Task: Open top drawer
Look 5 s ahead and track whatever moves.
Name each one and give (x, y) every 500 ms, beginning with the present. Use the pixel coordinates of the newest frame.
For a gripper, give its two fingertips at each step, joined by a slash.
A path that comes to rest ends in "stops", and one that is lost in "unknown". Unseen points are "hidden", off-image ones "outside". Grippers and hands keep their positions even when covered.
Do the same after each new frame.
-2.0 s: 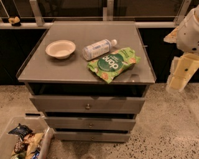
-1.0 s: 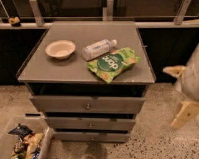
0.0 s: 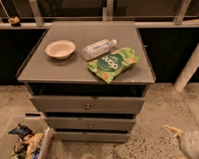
robot gripper with yellow fingers: (164, 126)/(177, 158) (159, 129)/(169, 158) (152, 126)/(163, 158) (142, 114)/(152, 150) (133, 101)/(141, 142) (126, 93)/(134, 136) (125, 94)/(132, 138) (121, 100)/(129, 142) (114, 102)/(124, 140) (114, 101)/(123, 140) (111, 98)/(122, 140)

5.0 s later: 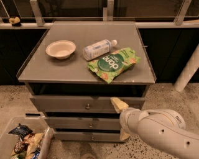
robot gripper with yellow fingers: (111, 98)/(122, 140) (113, 94)/(125, 135) (114, 95)/(128, 134) (114, 95)/(128, 132) (112, 94)/(126, 131) (111, 94)/(124, 130) (112, 94)/(123, 129) (115, 94)/(126, 131) (115, 94)/(124, 130) (116, 92)/(121, 128) (115, 93)/(118, 124)

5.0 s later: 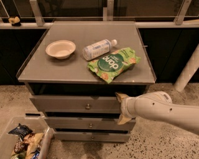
grey top drawer: (88, 98) (88, 98) (88, 98) (88, 98) (88, 99) (88, 99) (87, 100) (87, 101) (87, 102) (87, 103) (86, 104)
robot gripper with yellow fingers: (115, 93)/(118, 124) (115, 94)/(116, 115) (115, 94)/(115, 108) (115, 95)/(115, 108) (115, 96)/(115, 109) (115, 96)/(115, 110) (115, 97)/(115, 111) (115, 99)/(115, 113) (115, 100)/(116, 113) (116, 101)/(116, 115) (116, 103)/(116, 117)

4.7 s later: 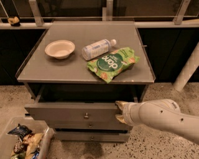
grey top drawer: (86, 103) (86, 104) (86, 104) (86, 105) (86, 107) (86, 108) (85, 109) (85, 109) (85, 111) (85, 112) (84, 114)
robot gripper with yellow fingers: (115, 102)/(116, 116) (116, 103)/(116, 117) (117, 103)/(117, 117) (117, 105)/(117, 119) (117, 108)/(116, 122) (117, 109)/(117, 124) (117, 111)/(117, 125) (117, 112)/(117, 126) (117, 115)/(117, 130) (117, 116)/(117, 132) (117, 119)/(117, 134)

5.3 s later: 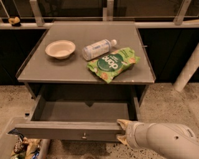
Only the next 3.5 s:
grey top drawer: (84, 115) (84, 117) (83, 118) (83, 120) stops
robot gripper with yellow fingers: (117, 120)/(117, 136) (118, 124)/(117, 140) (118, 127)/(118, 144) (119, 130)/(118, 147) (119, 133)/(118, 151) (119, 133)/(118, 150) (118, 133)/(118, 150) (119, 132)/(125, 158)

